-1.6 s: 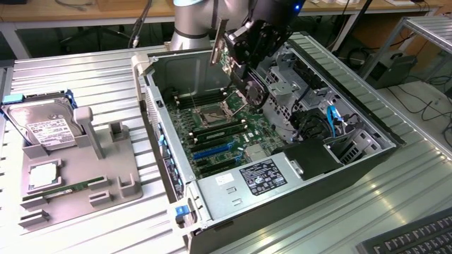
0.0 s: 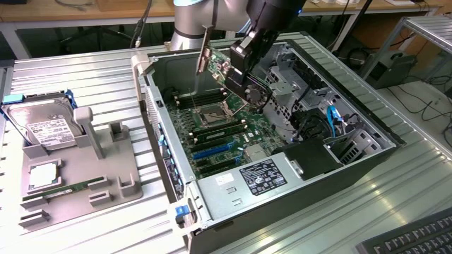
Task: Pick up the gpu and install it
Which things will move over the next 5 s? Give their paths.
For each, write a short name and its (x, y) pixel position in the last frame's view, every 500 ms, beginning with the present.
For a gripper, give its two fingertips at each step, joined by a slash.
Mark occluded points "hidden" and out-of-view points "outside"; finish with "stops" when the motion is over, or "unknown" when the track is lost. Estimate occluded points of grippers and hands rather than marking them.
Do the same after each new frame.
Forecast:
graphics card with black fan: (235, 78) (234, 80) (233, 81) (233, 81) (234, 81) (235, 81) (235, 82) (235, 84) (235, 85) (235, 87) (235, 90)
gripper: (244, 77)/(239, 81) (242, 78)/(238, 83) (242, 80)/(238, 84) (242, 80)/(239, 85) (243, 80)/(241, 85) (244, 80)/(243, 85) (245, 81)/(244, 86) (244, 81)/(244, 87) (244, 82)/(244, 88) stops

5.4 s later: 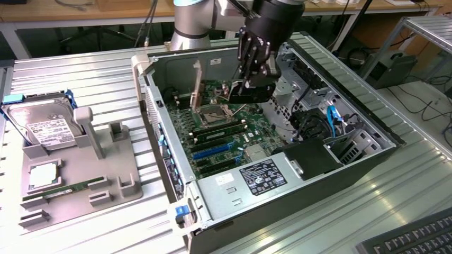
graphics card with black fan: (234, 92) (234, 97) (232, 102) (229, 106) (224, 109) (221, 112) (220, 116) (219, 119) (218, 121) stops
gripper: (242, 87)/(245, 93) (243, 93)/(246, 99) (242, 97)/(246, 103) (238, 100)/(241, 107) (232, 103)/(235, 110) (229, 106)/(232, 112) (228, 109)/(231, 115) (227, 113)/(230, 119) (226, 116)/(229, 123) (225, 119)/(228, 126) (224, 123)/(227, 129)

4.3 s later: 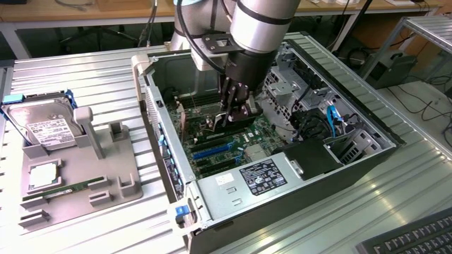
graphics card with black fan: (218, 123) (217, 124) (217, 125) (217, 126) (217, 127) (217, 129) (216, 130) (216, 132) (214, 135) stops
gripper: (225, 118)/(228, 125) (224, 121)/(228, 127) (224, 124)/(227, 130) (224, 124)/(227, 130) (224, 124)/(227, 130) (224, 124)/(227, 130) (223, 126)/(226, 132) (222, 129)/(225, 135) (219, 132)/(222, 139) (218, 135)/(222, 141) (218, 138)/(221, 144)

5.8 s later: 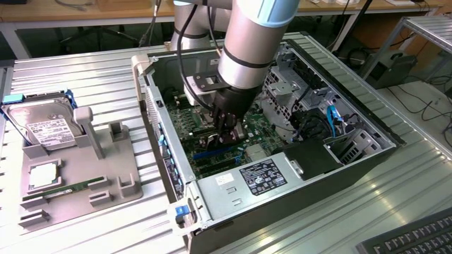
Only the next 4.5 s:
gripper: (217, 138)/(220, 144) (217, 138)/(220, 144) (216, 138)/(220, 144) (215, 139)/(218, 145) (214, 141)/(217, 147) (214, 134)/(218, 143) (214, 131)/(214, 131) (214, 133)/(214, 133) (212, 136)/(212, 136) (211, 137)/(211, 137)

